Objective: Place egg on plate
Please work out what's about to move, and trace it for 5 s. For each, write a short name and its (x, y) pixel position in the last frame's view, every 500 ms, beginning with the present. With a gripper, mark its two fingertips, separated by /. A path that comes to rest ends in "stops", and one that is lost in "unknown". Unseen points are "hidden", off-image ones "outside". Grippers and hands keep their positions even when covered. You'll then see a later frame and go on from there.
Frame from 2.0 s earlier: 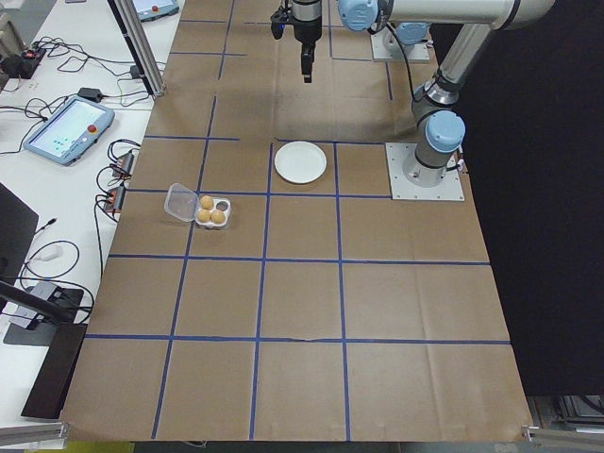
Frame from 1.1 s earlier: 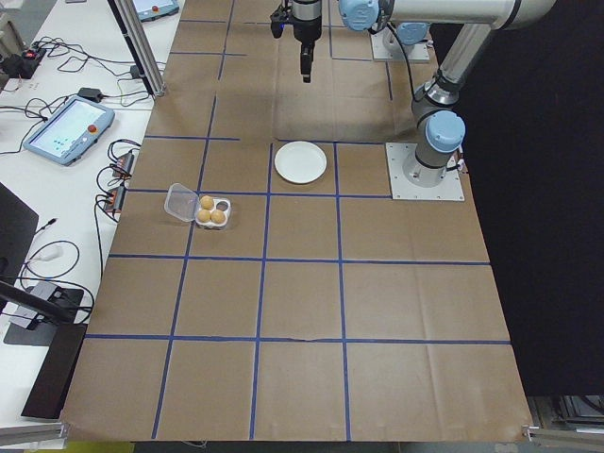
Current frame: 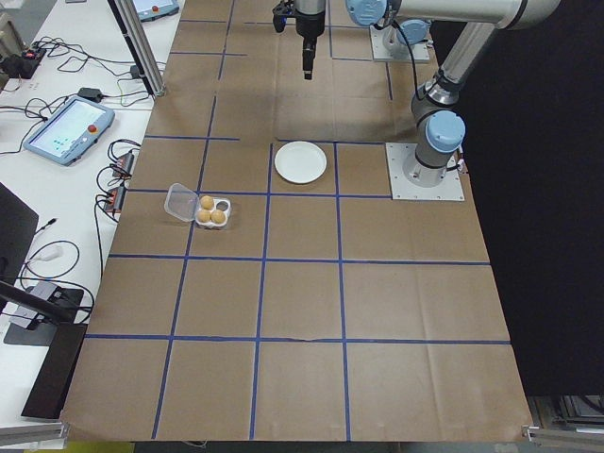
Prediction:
robot's left gripper: (308, 79)/(310, 61) (306, 92)/(307, 73) (292, 126)/(293, 104) (259, 180)/(261, 158) (244, 212)/(246, 189) (223, 223)/(226, 201) (219, 227)/(222, 206) (215, 226)/(217, 206) (215, 226)/(217, 207) stops

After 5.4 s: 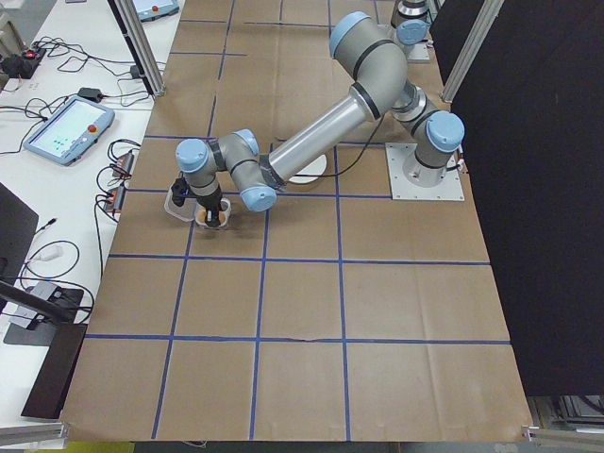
brown egg: (218, 216) (224, 207) (231, 197) (260, 177) (284, 163) (285, 164) (285, 165) (285, 164) (284, 161) (281, 160) hidden
robot's left gripper: (218, 222)/(219, 215) (218, 218)/(218, 218) (224, 203)/(224, 203) (261, 176)/(261, 176) (290, 166)/(289, 156) (296, 169)/(293, 148) (279, 174)/(278, 153) (244, 186)/(250, 165) (213, 202)/(231, 184) (194, 210)/(219, 198) (180, 217)/(207, 207)

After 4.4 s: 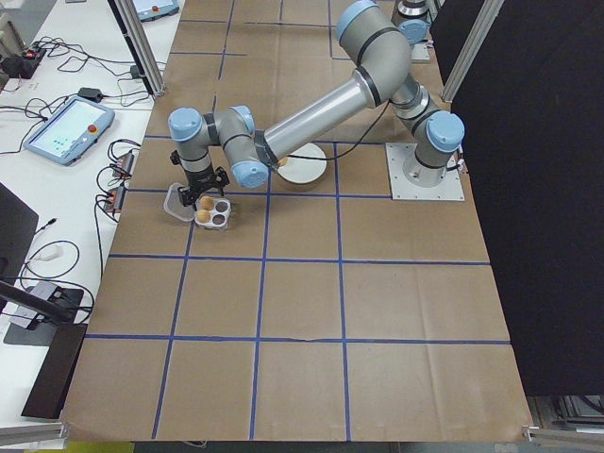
robot's left gripper: (197, 208)/(221, 195) (183, 216)/(209, 205) (184, 217)/(210, 206) (192, 221)/(216, 208) (198, 222)/(222, 208) (200, 222)/(225, 210) (192, 217)/(218, 207) (191, 215)/(217, 206) (192, 218)/(217, 209) (189, 219)/(214, 211) (190, 218)/(212, 210)

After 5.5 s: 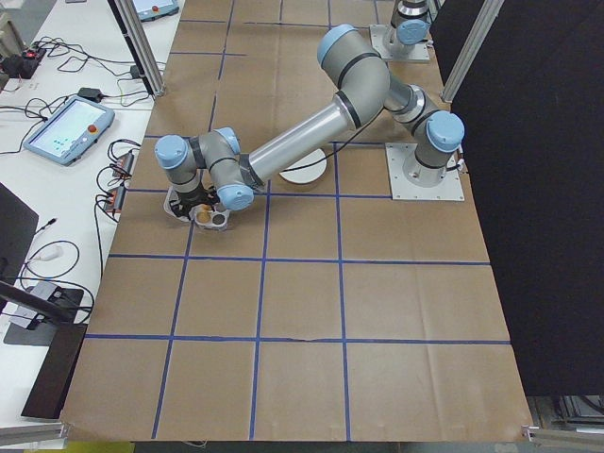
brown egg: (203, 215) (203, 215) (203, 215) (202, 216) (202, 216) (208, 206) (228, 188) (264, 169) (284, 168) (296, 170) (297, 173)
robot's left gripper: (191, 218)/(213, 210) (191, 219)/(213, 211) (194, 219)/(210, 213) (195, 219)/(210, 213) (203, 217)/(203, 217) (203, 210)/(203, 210) (226, 191)/(226, 191) (270, 165)/(271, 164) (284, 172)/(297, 157) (285, 174)/(300, 157) (264, 171)/(280, 154)

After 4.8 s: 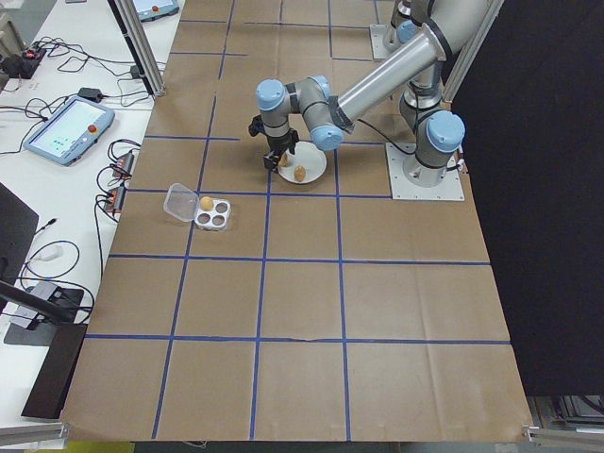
brown egg: (207, 202) (207, 202) (207, 202) (207, 202) (207, 202) (207, 202) (207, 202) (207, 202) (207, 201) (208, 196) (213, 189)
robot's left gripper: (277, 172)/(292, 155) (243, 175)/(260, 157) (217, 199)/(229, 178) (208, 208)/(214, 187) (205, 213)/(210, 196) (205, 213)/(210, 196) (206, 213)/(210, 196) (206, 213)/(210, 196) (206, 209)/(209, 199) (207, 204)/(207, 203) (213, 190)/(213, 190)

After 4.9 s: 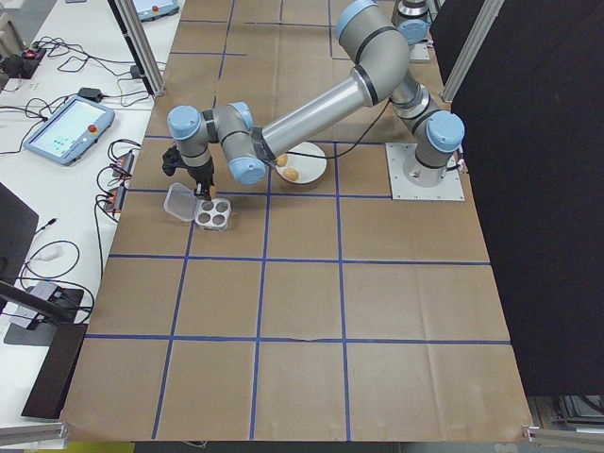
brown egg: (210, 191) (237, 179) (265, 168) (293, 157) stops
robot's left gripper: (210, 194)/(210, 194) (246, 169)/(246, 168) (292, 155)/(291, 151) (302, 163)/(299, 142) (297, 163)/(294, 142) (277, 149)/(277, 128) (269, 127)/(272, 108) (278, 104)/(282, 84) (279, 103)/(284, 83) (278, 109)/(282, 90) (281, 108)/(285, 90)

